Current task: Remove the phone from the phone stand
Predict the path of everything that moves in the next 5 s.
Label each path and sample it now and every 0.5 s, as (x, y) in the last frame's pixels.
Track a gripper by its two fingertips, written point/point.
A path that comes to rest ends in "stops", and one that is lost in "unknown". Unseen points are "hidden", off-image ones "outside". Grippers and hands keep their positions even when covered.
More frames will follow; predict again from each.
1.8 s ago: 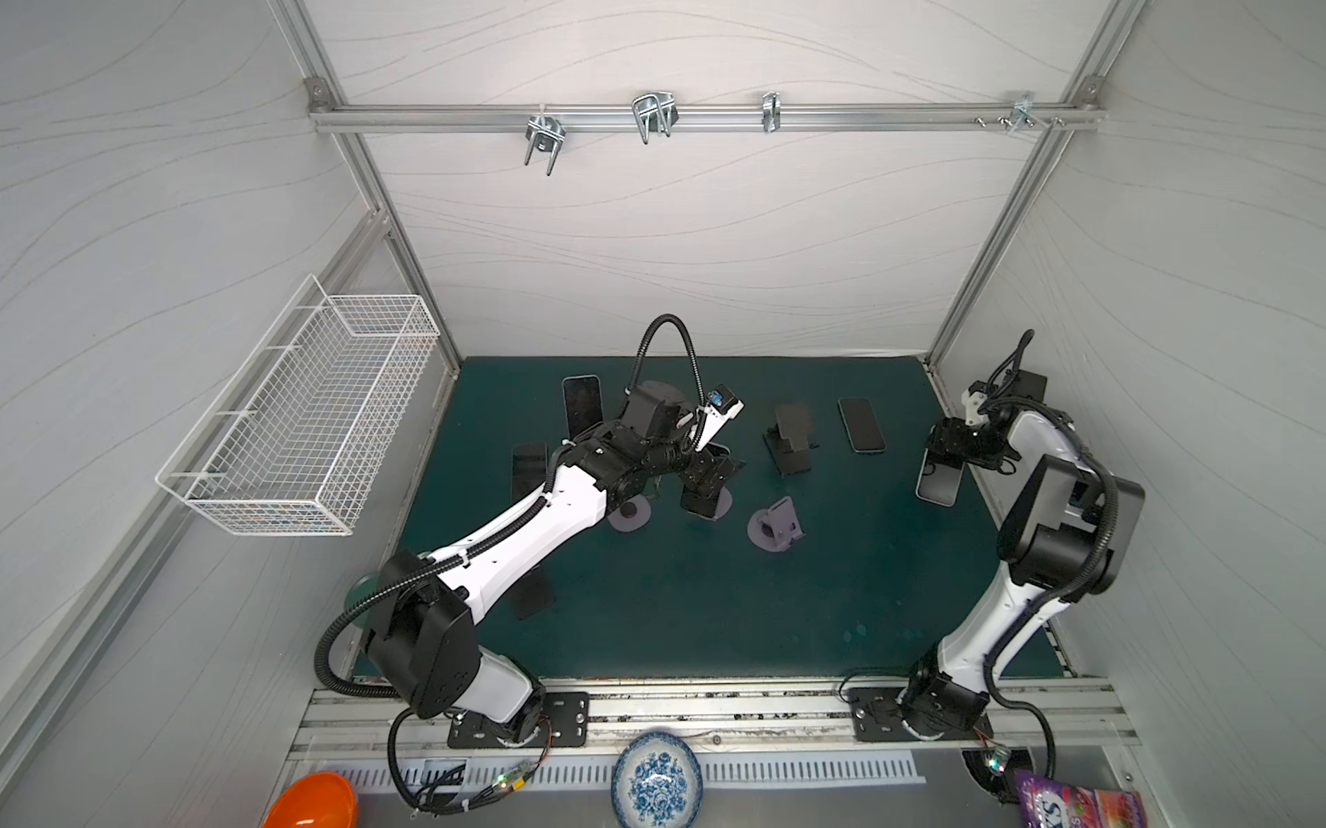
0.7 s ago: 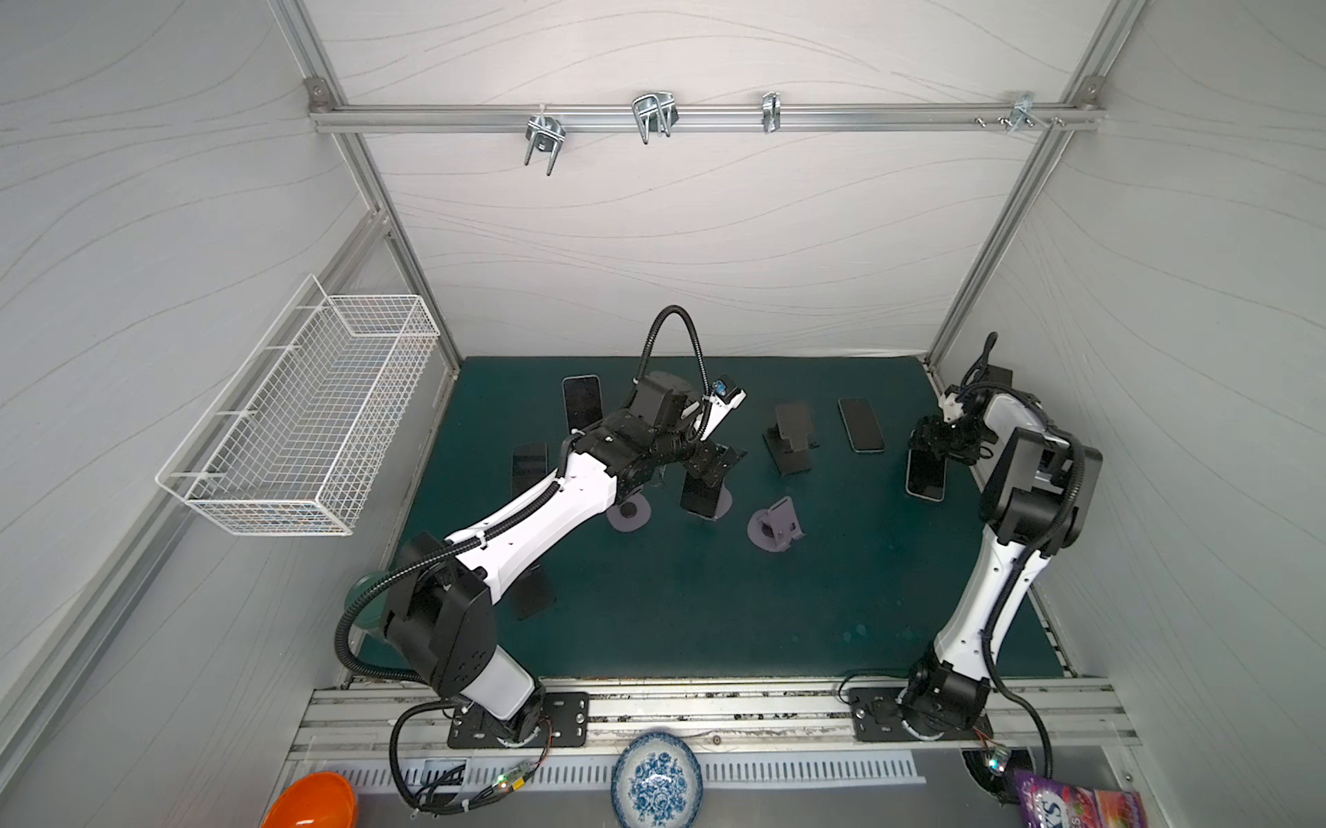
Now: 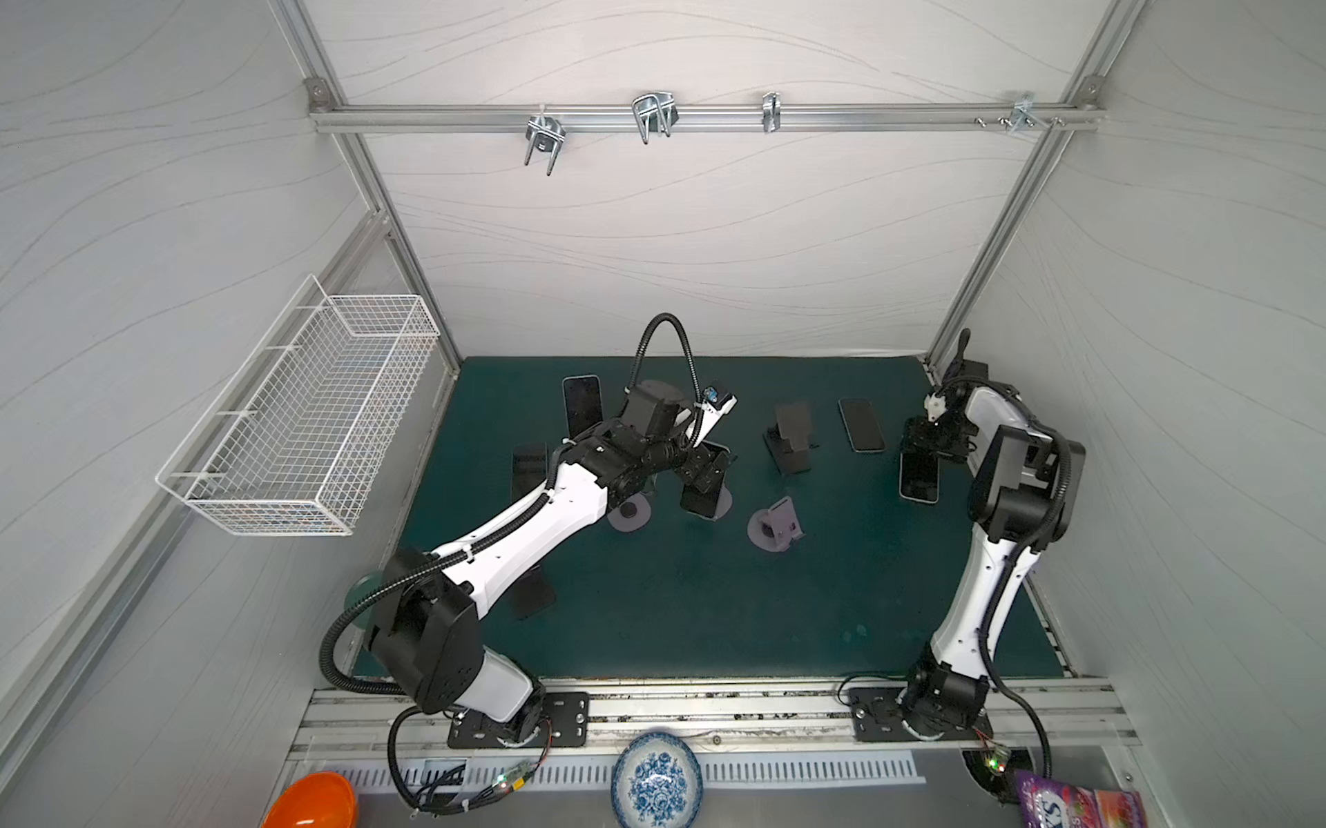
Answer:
left gripper: (706, 484)/(731, 460) (700, 488)/(726, 465) (694, 492)/(721, 469) (690, 490)/(716, 467) (685, 490)/(711, 468) (687, 497)/(712, 474) (689, 507)/(714, 481) (689, 513)/(714, 486) stops
right gripper: (901, 447)/(939, 451) (901, 445)/(939, 450) (901, 442)/(939, 448) (901, 435)/(939, 442) (901, 414)/(936, 426) (869, 406)/(899, 424) (833, 416)/(857, 442) (808, 437)/(834, 473) (782, 456)/(816, 496) (768, 463)/(805, 503) (762, 465)/(799, 504)

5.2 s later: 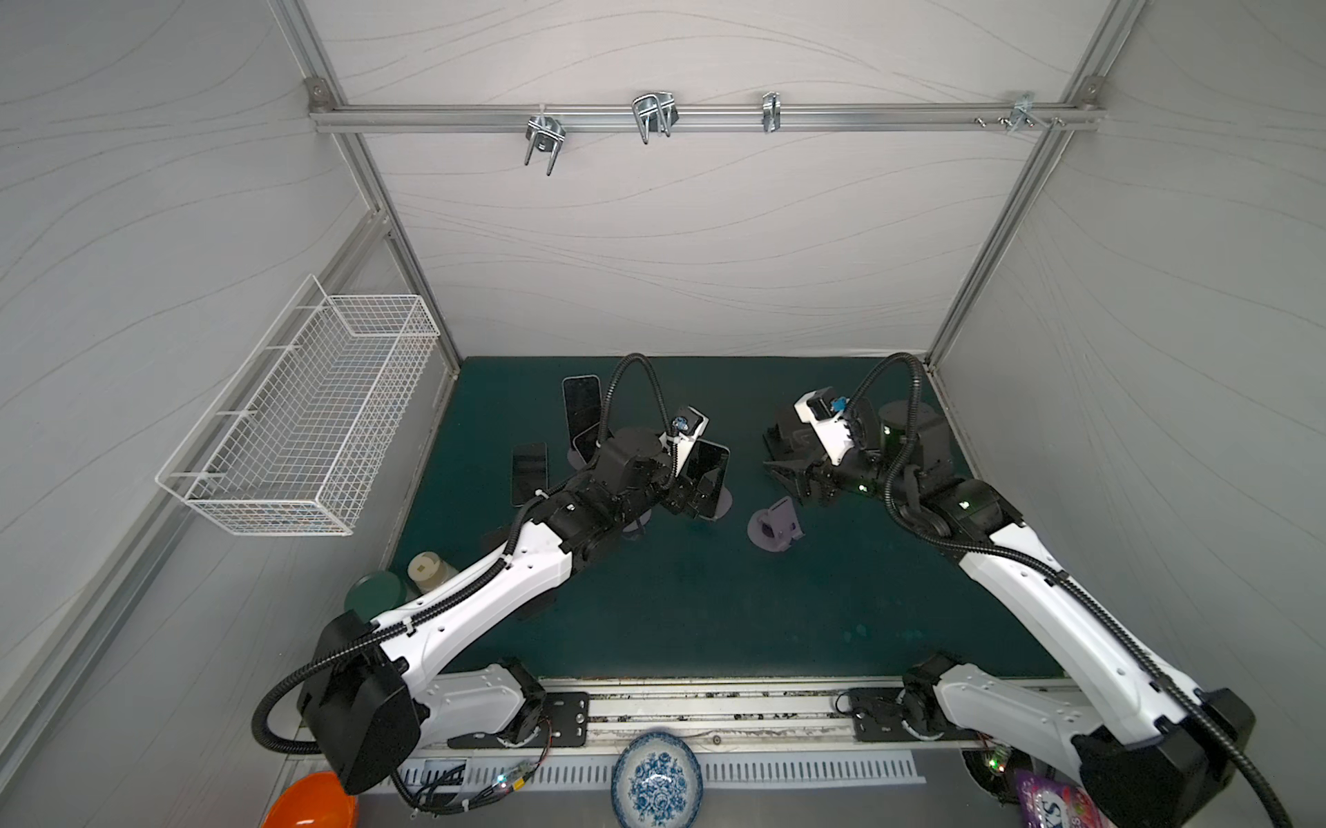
left gripper: (692, 515)/(721, 491) (692, 511)/(719, 486) (687, 499)/(715, 477) (693, 491)/(726, 476) (698, 488)/(734, 483) (698, 485)/(737, 486) (696, 483)/(736, 486) (693, 481)/(732, 486) stops
right gripper: (760, 464)/(798, 503) (756, 447)/(791, 486) (767, 434)/(802, 477) (801, 440)/(829, 485) (809, 451)/(835, 494) (806, 460)/(833, 502) (804, 465)/(833, 505) (804, 466)/(833, 505) (801, 466)/(830, 505) stops

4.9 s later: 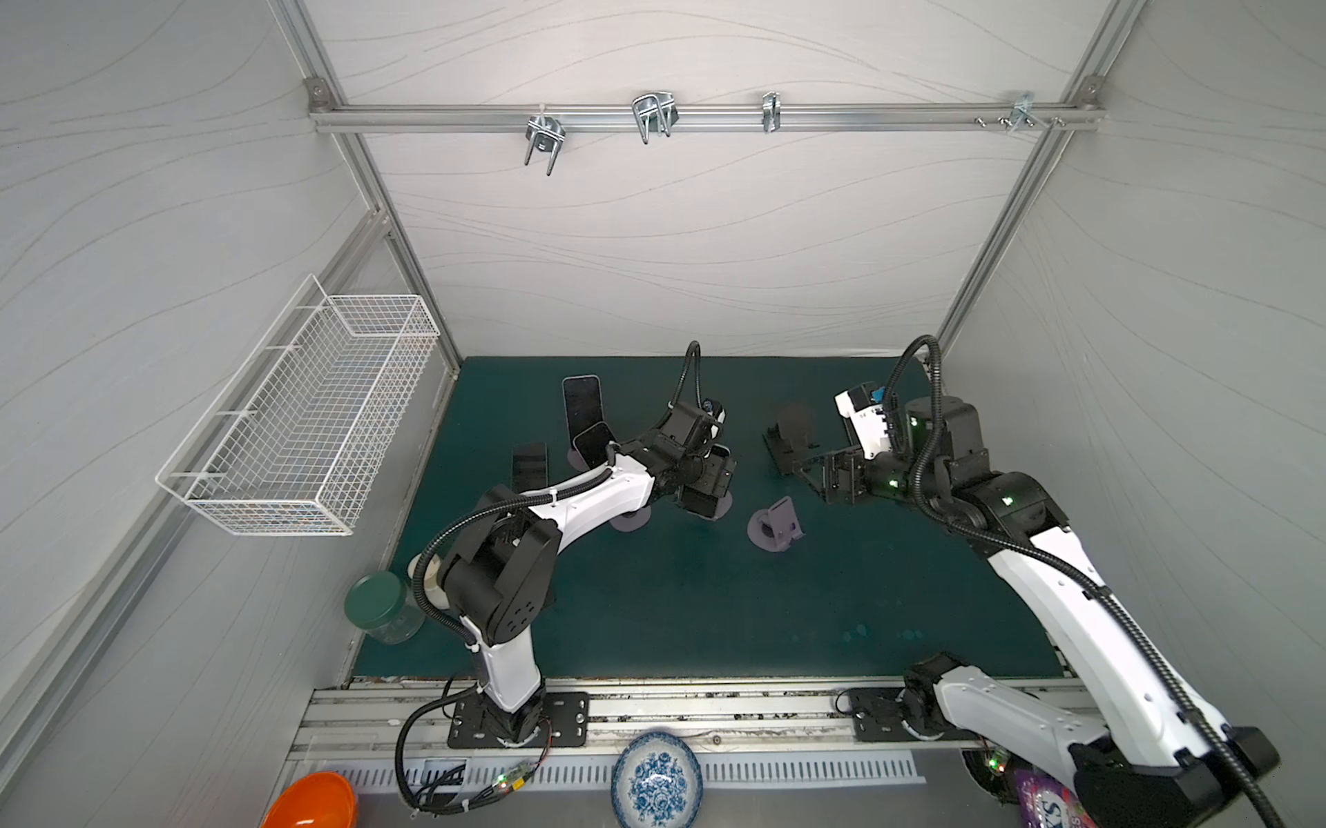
black phone with silver rim: (704, 478) (704, 478) (704, 478) (709, 471) (706, 469) (688, 481) (670, 497) (653, 517) (639, 539) (630, 561) (621, 583)
left gripper: (686, 480)/(723, 491) (686, 480)/(721, 491) (686, 478)/(723, 489) (690, 469)/(726, 480) (687, 467)/(723, 477) (670, 479)/(706, 489) (652, 496)/(689, 505) (633, 517)/(672, 526) (618, 538)/(660, 547) (609, 560)/(651, 568) (601, 581)/(642, 590)
right gripper: (793, 462)/(823, 501) (793, 460)/(823, 501) (793, 455)/(825, 497) (792, 452)/(822, 494) (779, 452)/(810, 492) (756, 454)/(788, 490) (734, 458)/(768, 491) (722, 465)/(757, 496) (716, 468)/(753, 499) stops

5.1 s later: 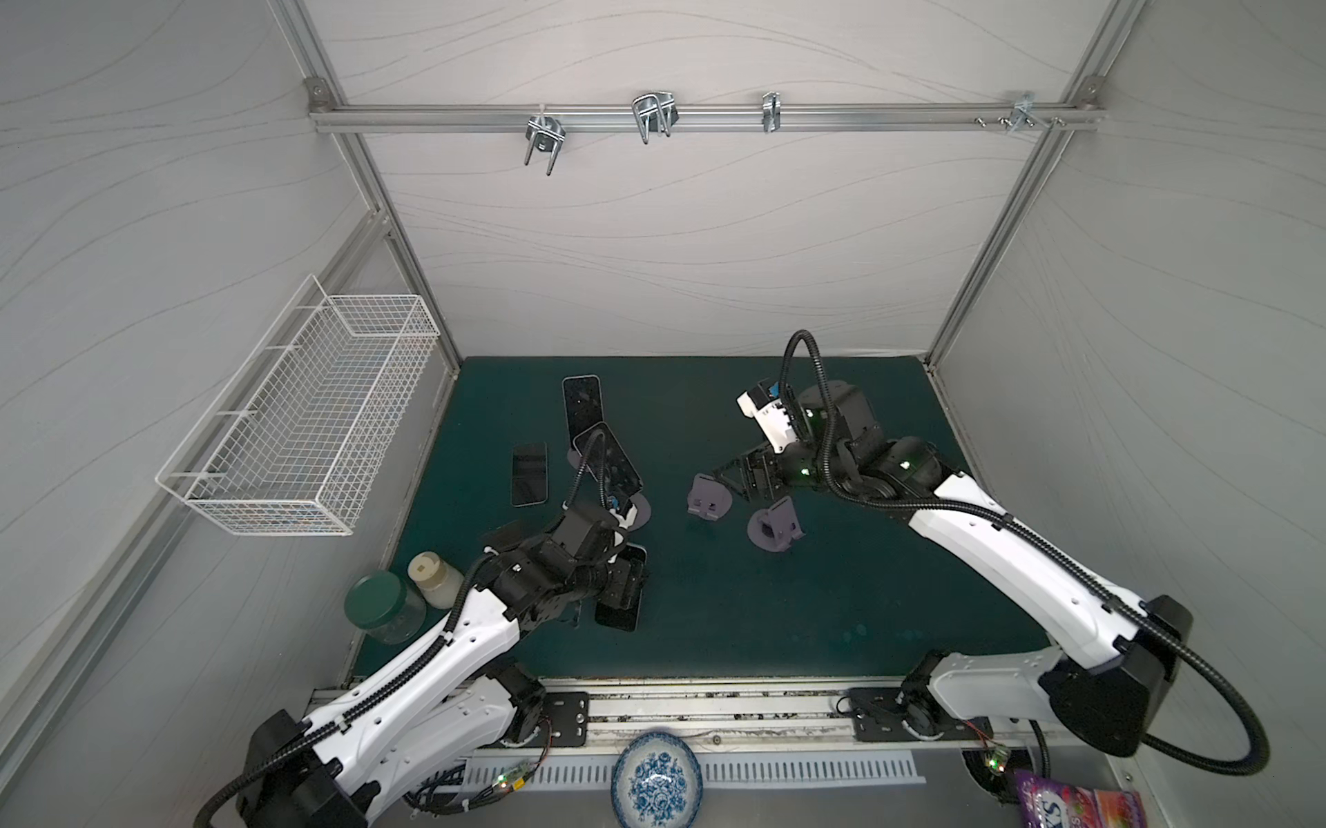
left gripper: (599, 586)/(640, 594) (600, 588)/(642, 596) (602, 590)/(643, 598) (603, 592)/(644, 600) (605, 590)/(644, 598) (607, 588)/(649, 596) (611, 582)/(652, 591) (615, 576)/(656, 586) (622, 569)/(663, 580) stops
right gripper: (711, 472)/(748, 501) (709, 471)/(746, 499) (706, 469)/(744, 497) (704, 468)/(742, 495) (704, 466)/(742, 493) (711, 460)/(746, 486) (716, 456)/(751, 483) (726, 455)/(760, 484) (734, 455)/(767, 485) (741, 455)/(774, 486) (747, 454)/(778, 486)

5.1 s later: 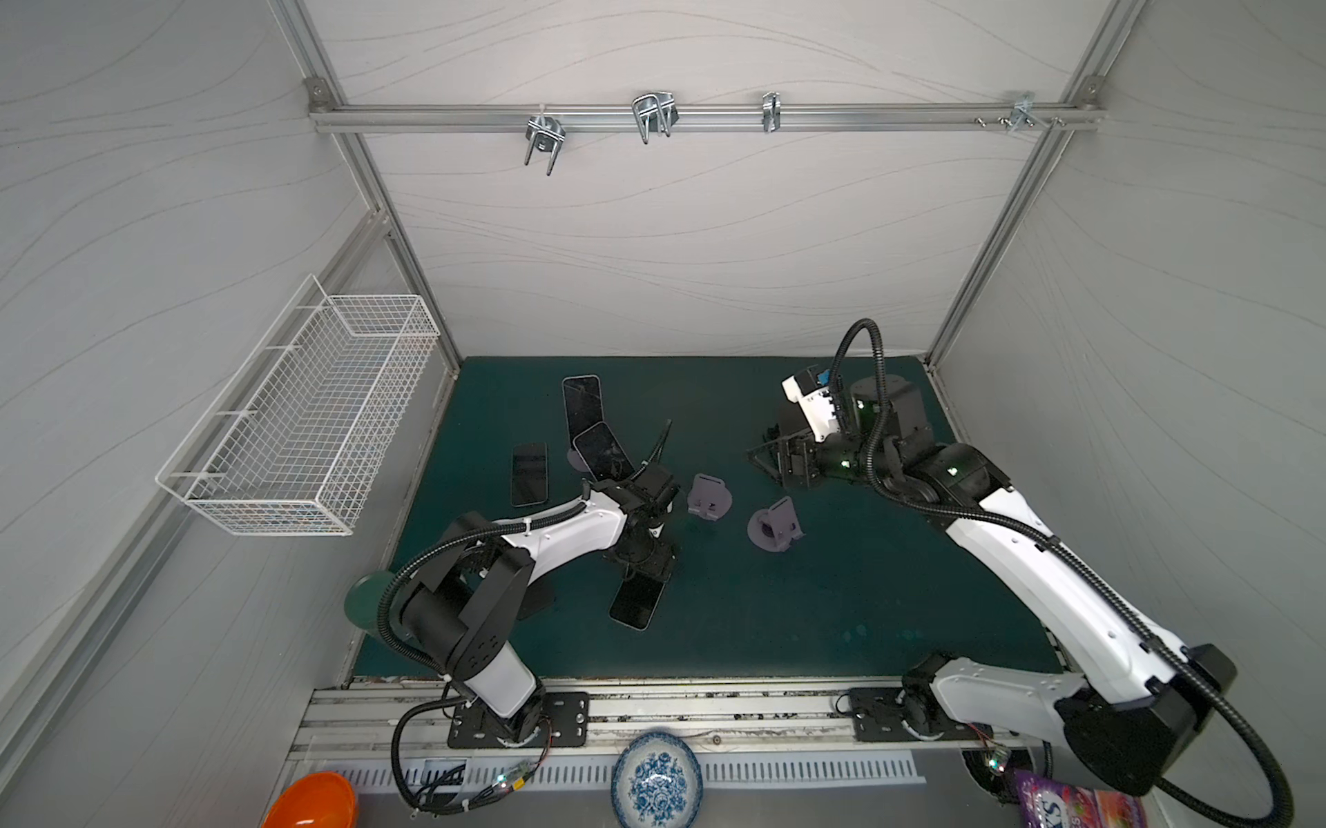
left gripper: (630, 563)/(669, 573) (632, 557)/(671, 567) (611, 556)/(646, 556) (590, 558)/(618, 547) (571, 560)/(594, 540) (565, 572)/(590, 551) (560, 582)/(586, 561) stops
right gripper: (748, 453)/(779, 486) (738, 449)/(771, 482) (690, 440)/(722, 472) (643, 431)/(673, 461) (602, 425)/(630, 451) (594, 448)/(628, 452) (586, 468)/(626, 454) stops

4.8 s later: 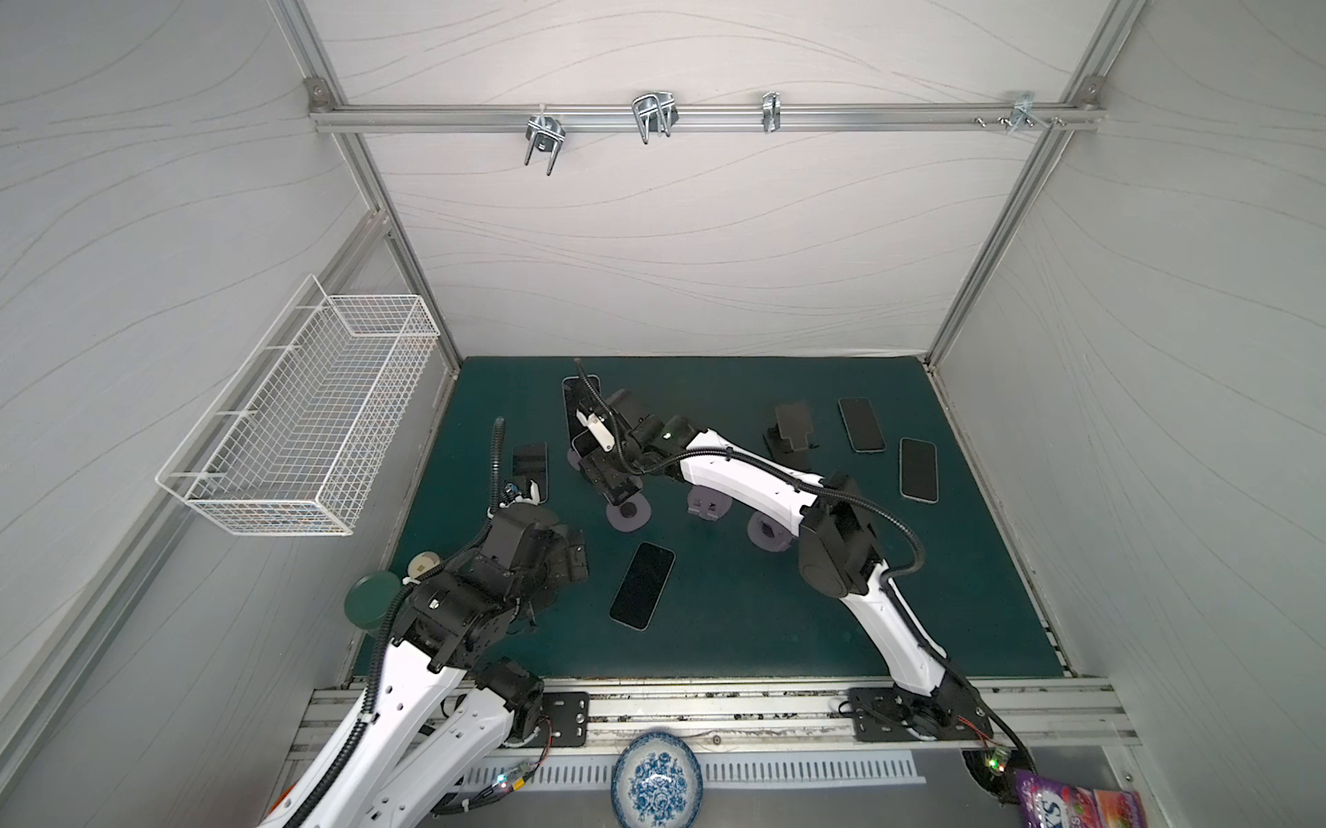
black phone with silver rim: (607, 462) (607, 462) (607, 462) (605, 457) (604, 452) (616, 439) (658, 422) (706, 413) (754, 411) (810, 420) (856, 447)
left gripper: (561, 586)/(586, 565) (561, 586)/(586, 565) (561, 586)/(586, 565) (564, 583)/(589, 564) (566, 581)/(591, 562) (574, 568)/(599, 550) (589, 541)/(614, 524) (603, 518)/(628, 501) (626, 496)/(651, 480) (661, 474)/(686, 457) (684, 460)/(709, 441)
right gripper: (588, 476)/(628, 460) (593, 476)/(628, 460) (593, 476)/(628, 460) (591, 471)/(626, 454) (589, 465)/(625, 448) (602, 452)/(637, 436) (642, 433)/(679, 420) (687, 423)/(727, 414) (733, 419)/(774, 415) (789, 424)/(831, 426) (837, 447)/(876, 451)

